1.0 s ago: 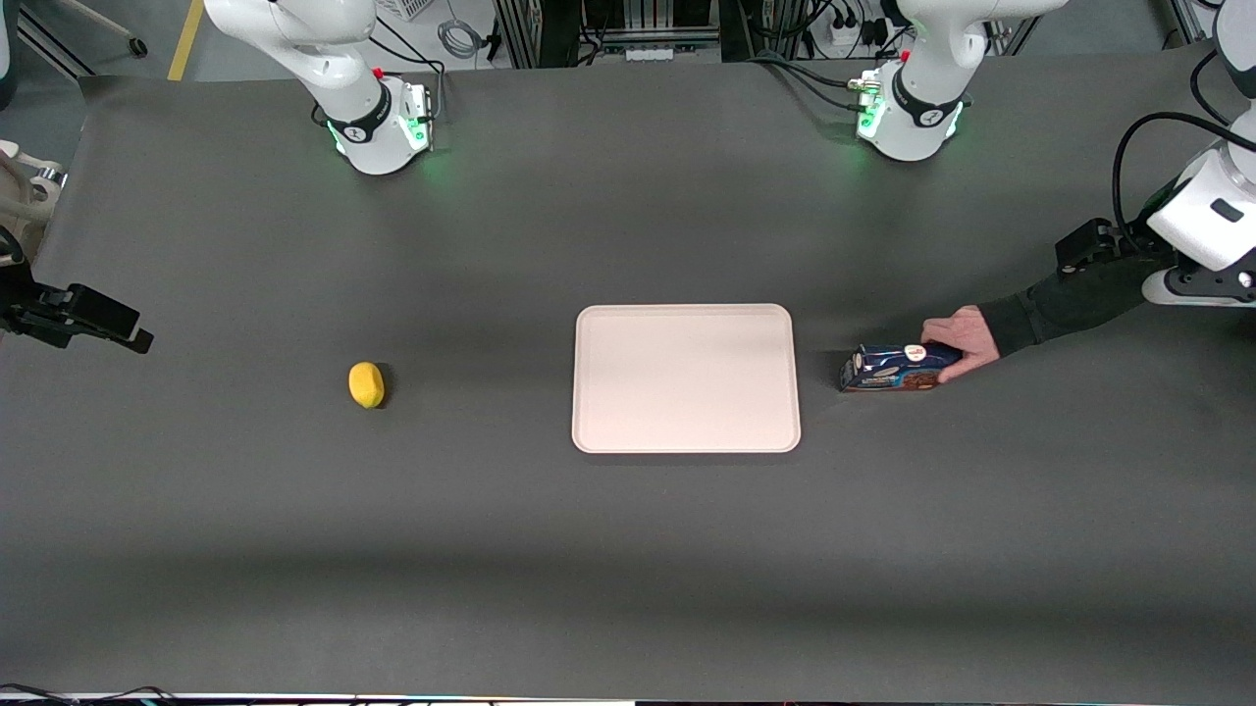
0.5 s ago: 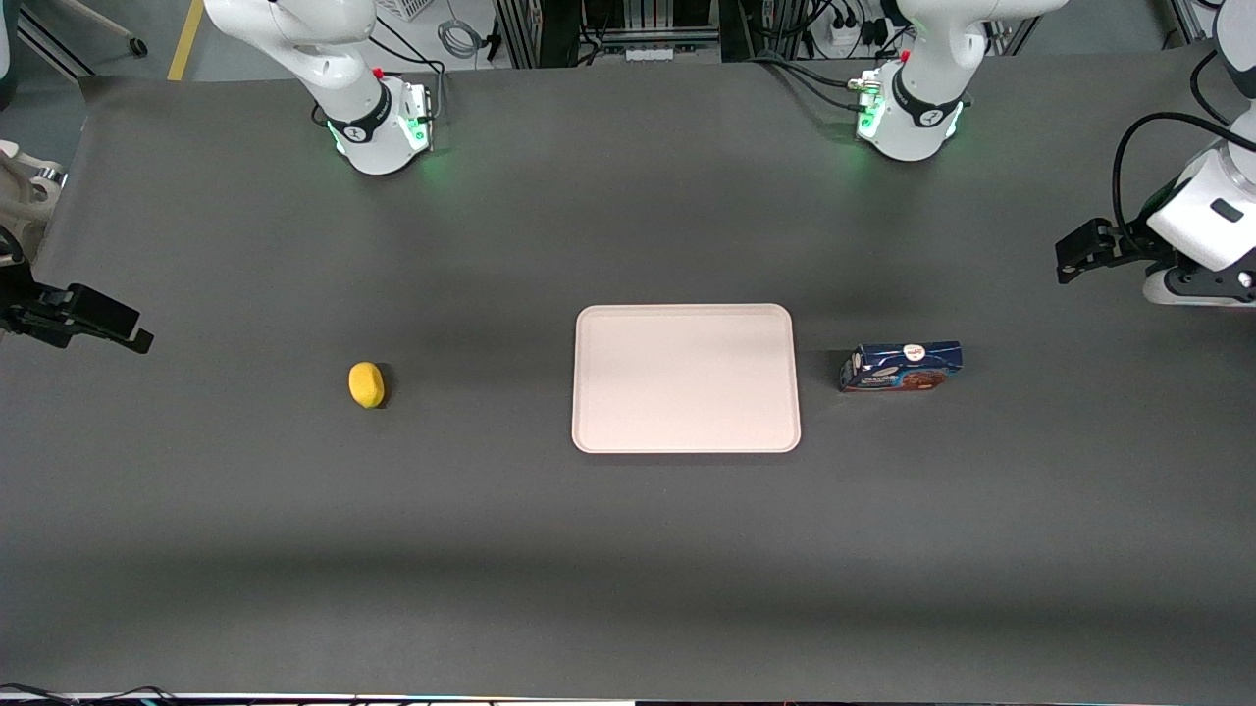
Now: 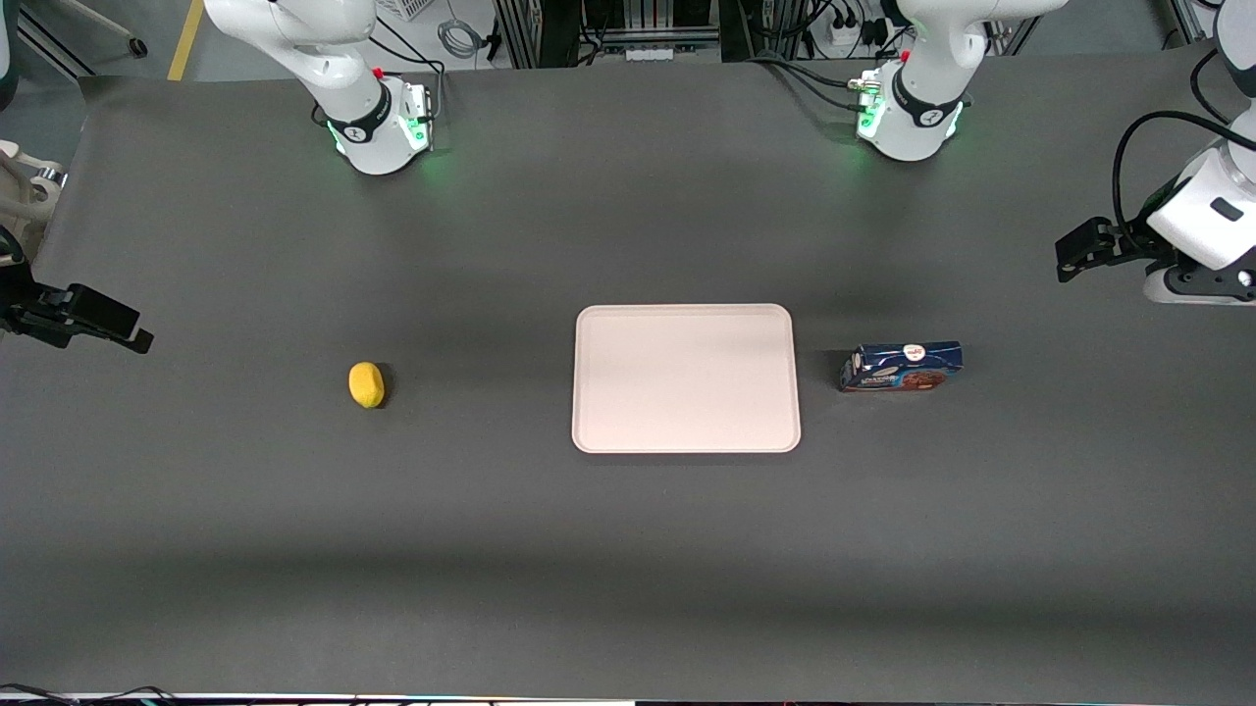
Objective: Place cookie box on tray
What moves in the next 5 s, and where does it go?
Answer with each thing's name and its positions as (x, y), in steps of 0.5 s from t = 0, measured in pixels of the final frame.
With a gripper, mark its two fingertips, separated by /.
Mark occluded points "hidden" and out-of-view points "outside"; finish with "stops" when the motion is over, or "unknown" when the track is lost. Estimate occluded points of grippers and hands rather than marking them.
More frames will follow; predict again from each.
blue cookie box: (901, 367) (901, 367) (901, 367) (901, 367) (901, 367) (901, 367) (901, 367) (900, 368) (901, 377) (913, 383) (867, 340)
right gripper: (1060, 267)/(1062, 280) (1086, 229)/(1089, 243) (1143, 138)/(1150, 154) (1036, 220)/(1049, 234) (949, 326)/(964, 337) (927, 348)/(938, 360) (914, 357)/(919, 378) (907, 362)/(906, 385) (915, 363)/(908, 380) (926, 369)/(917, 383) (877, 331)/(863, 342)

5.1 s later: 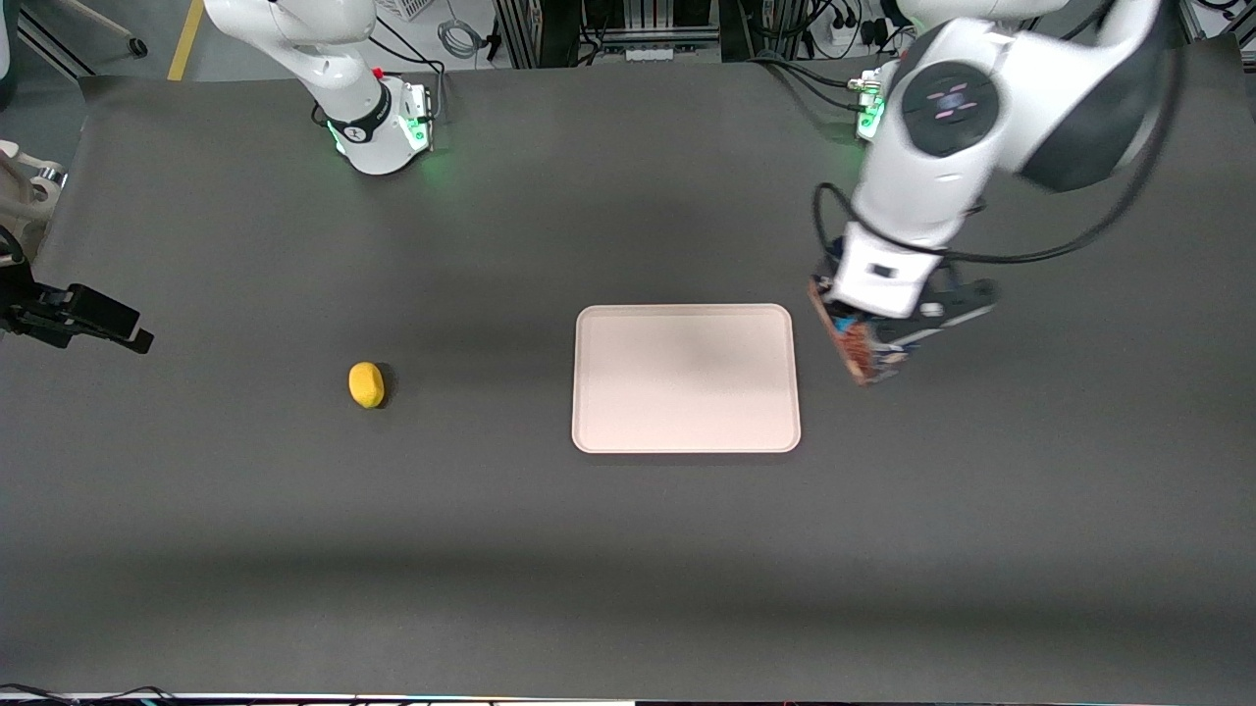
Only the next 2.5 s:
blue cookie box: (856, 329) hidden hidden (781, 386) stops
right gripper: (866, 322)/(850, 331) (774, 355)/(754, 359) (781, 374)/(761, 376) (793, 386)/(771, 386) (808, 375)/(787, 381) (931, 293)/(929, 311)

